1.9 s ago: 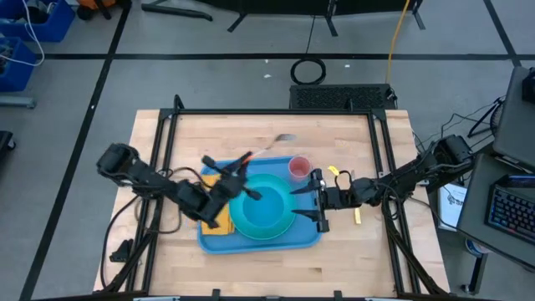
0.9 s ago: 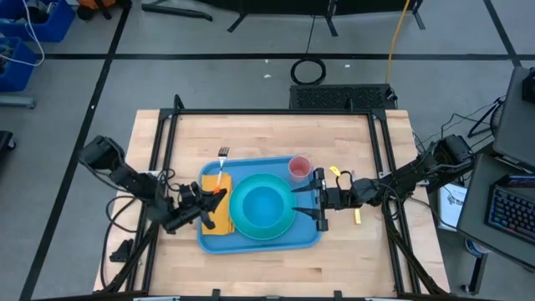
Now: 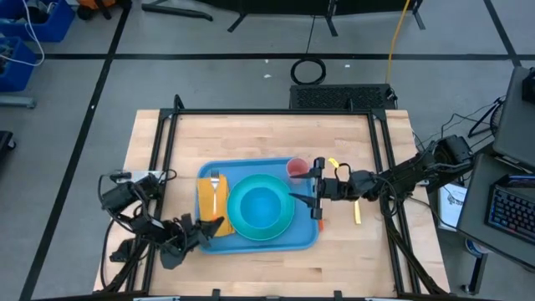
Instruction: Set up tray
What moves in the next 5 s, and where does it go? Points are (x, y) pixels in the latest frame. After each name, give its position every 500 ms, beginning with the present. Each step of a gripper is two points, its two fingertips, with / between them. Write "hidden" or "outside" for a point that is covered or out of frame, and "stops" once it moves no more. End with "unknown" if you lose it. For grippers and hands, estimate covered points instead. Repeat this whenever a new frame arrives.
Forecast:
fork with orange handle: (215, 194) (212, 193) (218, 192) (224, 192) (225, 194) (222, 198) (223, 203) (228, 207) stops
robot's right gripper: (289, 192)/(290, 177) (289, 187)/(291, 172) (288, 182)/(290, 168) (288, 183)/(290, 168) (288, 183)/(290, 168) (288, 187)/(289, 172) (276, 186)/(274, 171) (265, 187)/(260, 176) (251, 193)/(248, 181) (247, 194)/(243, 183) (246, 193)/(243, 184)

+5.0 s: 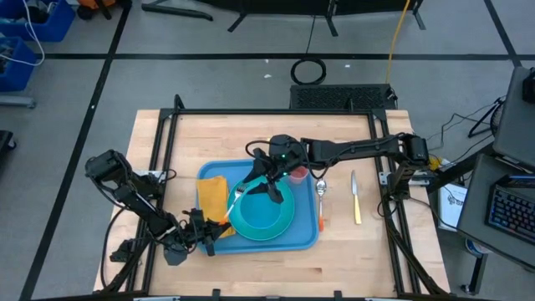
fork with orange handle: (232, 206) (232, 206) (234, 203) (236, 203) (228, 208) (220, 211) (214, 211) (211, 212) (210, 213) (209, 215) (209, 219)
robot's left gripper: (231, 225)/(231, 225) (231, 225)/(231, 225) (229, 227)/(230, 228) (220, 238)/(221, 240) (209, 245)/(209, 247) (207, 250)/(207, 253) (207, 251)/(206, 254) stops
robot's right gripper: (246, 193)/(243, 184) (245, 188)/(244, 187) (244, 179)/(244, 179) (244, 174)/(244, 174) (233, 179)/(233, 179) (218, 185)/(218, 185) (214, 185)/(214, 185) (210, 187)/(210, 187) (208, 186)/(208, 186) (208, 191)/(208, 191) (205, 190)/(204, 189)

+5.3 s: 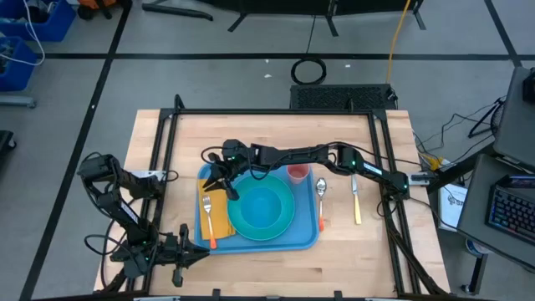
robot's left gripper: (207, 254)/(207, 257) (209, 252)/(209, 255) (209, 245)/(209, 248) (217, 235)/(218, 237) (225, 216)/(226, 218) (232, 208)/(234, 210) (252, 221)/(252, 222) (220, 220)/(224, 221) (211, 221)/(218, 222) (210, 225)/(216, 226) (209, 224)/(214, 225)
robot's right gripper: (205, 191)/(203, 188) (201, 189)/(200, 187) (222, 208)/(222, 208) (263, 205)/(263, 205) (292, 197)/(292, 197) (295, 199)/(295, 199) (295, 200)/(295, 200) (297, 207)/(297, 207) (302, 220)/(302, 220) stops

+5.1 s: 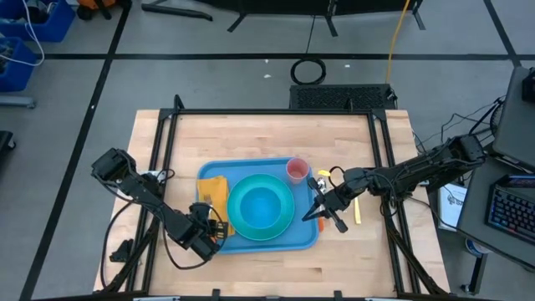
robot's left gripper: (209, 224)/(214, 225) (212, 223)/(213, 223) (213, 221)/(214, 221) (209, 214)/(209, 214) (206, 214)/(207, 214) (203, 215)/(208, 215) (206, 208)/(212, 209) (227, 213)/(231, 219) (233, 213)/(237, 219) stops
robot's right gripper: (302, 220)/(302, 220) (302, 220)/(302, 220) (302, 220)/(302, 220) (302, 220)/(302, 220) (302, 220)/(302, 220) (302, 220)/(302, 220) (303, 217)/(303, 217) (314, 199)/(314, 199) (316, 186)/(318, 181) (321, 192)/(324, 189) (318, 200)/(322, 197)

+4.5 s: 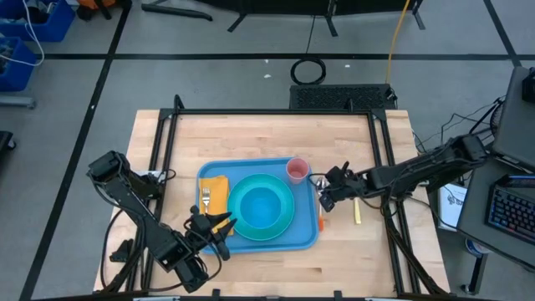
spoon with orange handle: (321, 204) (321, 204) (323, 205) (326, 205) (325, 201) (319, 206) (315, 214) (313, 221) (307, 219) (296, 201) (292, 192)
robot's left gripper: (233, 212)/(238, 218) (233, 210)/(238, 217) (234, 209)/(239, 215) (234, 209)/(239, 215) (234, 208)/(239, 214) (245, 203)/(250, 209) (260, 203)/(266, 208) (276, 204)/(280, 211) (284, 205)/(287, 212) (280, 189)/(283, 195) (284, 179)/(288, 185)
robot's right gripper: (321, 192)/(324, 189) (318, 200)/(322, 197) (321, 200)/(322, 198) (322, 201)/(322, 200) (320, 198)/(320, 198) (308, 197)/(308, 197) (303, 215)/(303, 215) (306, 221)/(306, 221) (305, 219)/(305, 219) (293, 200)/(293, 200) (287, 185)/(287, 185)

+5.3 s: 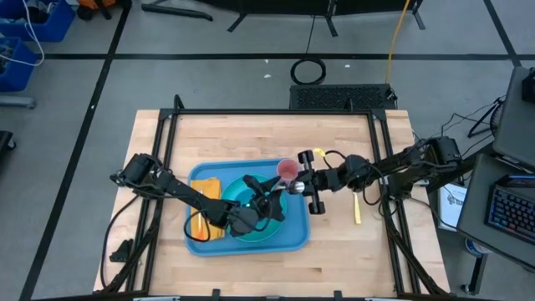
spoon with orange handle: (290, 186) (292, 198) (290, 196) (289, 193) (287, 191) (284, 188) (285, 187) (284, 183) stops
robot's left gripper: (280, 175)/(284, 180) (279, 178)/(279, 178) (277, 181)/(277, 181) (278, 183)/(278, 183) (268, 179)/(268, 179) (269, 181)/(269, 181) (271, 184)/(271, 184) (269, 181)/(269, 181) (270, 185)/(270, 185) stops

